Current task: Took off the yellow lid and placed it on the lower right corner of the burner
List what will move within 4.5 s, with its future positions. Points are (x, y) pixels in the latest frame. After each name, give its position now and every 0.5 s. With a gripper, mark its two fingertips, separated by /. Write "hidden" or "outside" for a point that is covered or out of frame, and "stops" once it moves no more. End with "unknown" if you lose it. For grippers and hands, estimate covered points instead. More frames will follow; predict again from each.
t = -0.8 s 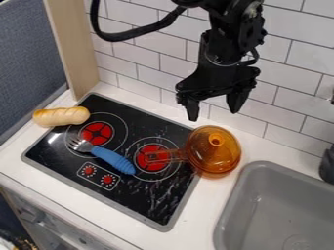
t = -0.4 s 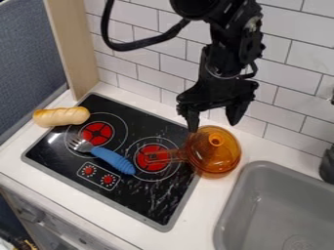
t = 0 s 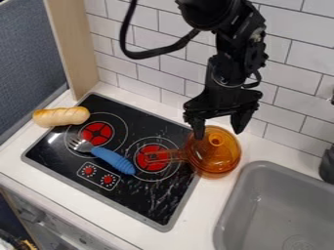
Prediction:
transparent yellow lid: (214, 149) (214, 149) (214, 149) (215, 150) (209, 139) (199, 159) (184, 199) (178, 221) (183, 223) (183, 223)
black robot gripper: (199, 138)/(238, 133) (204, 142)/(233, 139) (210, 146)/(229, 145) (210, 148)/(228, 146) (204, 139)/(224, 136) (190, 156)/(213, 152) (176, 195)/(198, 191) (171, 218)/(193, 215) (171, 222)/(197, 217) (163, 208)/(204, 199)

